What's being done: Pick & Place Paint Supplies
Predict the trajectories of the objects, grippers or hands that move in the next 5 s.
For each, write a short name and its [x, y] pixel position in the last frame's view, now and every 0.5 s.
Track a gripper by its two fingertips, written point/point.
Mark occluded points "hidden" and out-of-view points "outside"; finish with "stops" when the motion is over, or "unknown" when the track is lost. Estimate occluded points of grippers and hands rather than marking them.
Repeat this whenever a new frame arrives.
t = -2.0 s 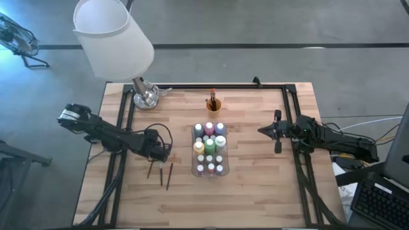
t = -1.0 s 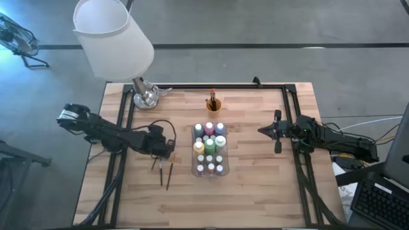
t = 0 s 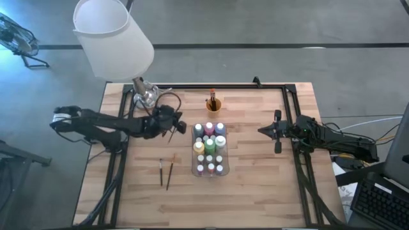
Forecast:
thin paintbrush: [174, 130] [183, 114] [191, 102] [205, 91] [215, 88] [217, 90] [218, 93] [218, 97] [218, 100] stops
robot's left gripper: [181, 113]/[181, 113] [188, 99]/[188, 99] [192, 91]/[192, 91] [209, 82]/[209, 82] [220, 78]/[220, 78] [225, 80]/[225, 80] [224, 83]/[224, 83] [225, 87]/[225, 87] [225, 91]/[225, 91] [224, 94]/[224, 94] [223, 95]/[224, 95]

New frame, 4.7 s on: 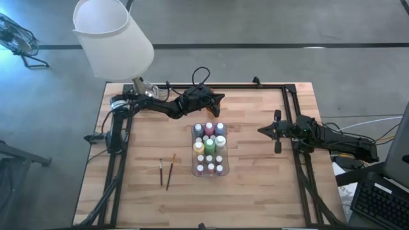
robot's left gripper: [223, 95]/[223, 95] [223, 94]/[224, 96] [223, 90]/[225, 94] [220, 83]/[223, 87] [211, 80]/[214, 86] [206, 93]/[209, 100] [206, 112]/[208, 120] [200, 128]/[202, 136] [187, 134]/[189, 140] [177, 138]/[181, 143] [172, 142]/[175, 146]

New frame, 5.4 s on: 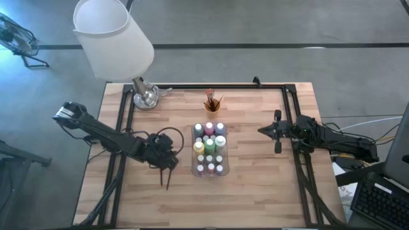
long paintbrush with orange tip: [171, 172] [171, 172] [171, 172] [171, 172] [171, 172] [171, 172] [170, 172] [170, 172] [171, 164] [172, 156] [173, 148]
robot's left gripper: [173, 147]/[176, 151] [172, 151]/[176, 154] [170, 150]/[174, 153] [172, 151]/[176, 153] [173, 152]/[177, 155] [174, 153]/[176, 155] [175, 155]/[175, 155] [175, 154]/[175, 154] [176, 152]/[176, 152] [179, 145]/[179, 145] [180, 129]/[180, 129]

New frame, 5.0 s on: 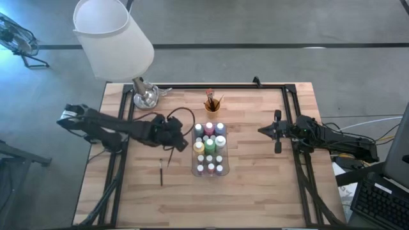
long paintbrush with orange tip: [173, 148] [177, 129] [181, 115] [184, 105] [188, 96] [198, 91] [210, 87] [217, 88] [218, 90] [216, 93] [217, 96]
robot's left gripper: [180, 129]/[180, 129] [179, 111]/[179, 111] [186, 98]/[186, 98] [191, 89]/[191, 89] [194, 80]/[194, 80] [200, 78]/[200, 78] [212, 76]/[212, 76] [222, 76]/[222, 76] [221, 77]/[221, 77] [218, 81]/[218, 81] [220, 84]/[220, 84]

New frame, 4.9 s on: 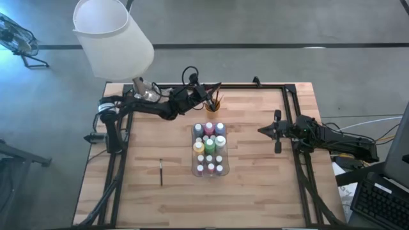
robot's left gripper: [220, 83]/[220, 83] [220, 86]/[220, 86] [217, 91]/[217, 91] [217, 92]/[217, 92] [217, 94]/[218, 94] [217, 93]/[218, 96] [220, 88]/[222, 92] [227, 84]/[229, 88] [228, 80]/[229, 84] [218, 86]/[219, 90] [206, 97]/[207, 101]

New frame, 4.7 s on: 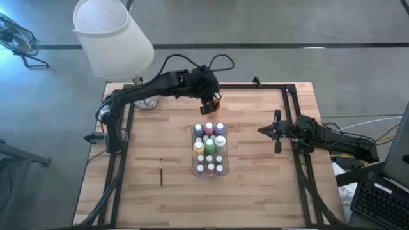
robot's left gripper: [213, 91]/[214, 95] [204, 104]/[204, 108] [189, 120]/[191, 124] [184, 137]/[186, 141] [174, 153]/[176, 157] [160, 159]/[163, 162] [154, 154]/[158, 155] [155, 156]/[158, 156] [156, 153]/[161, 154] [157, 153]/[163, 155] [157, 158]/[162, 159]

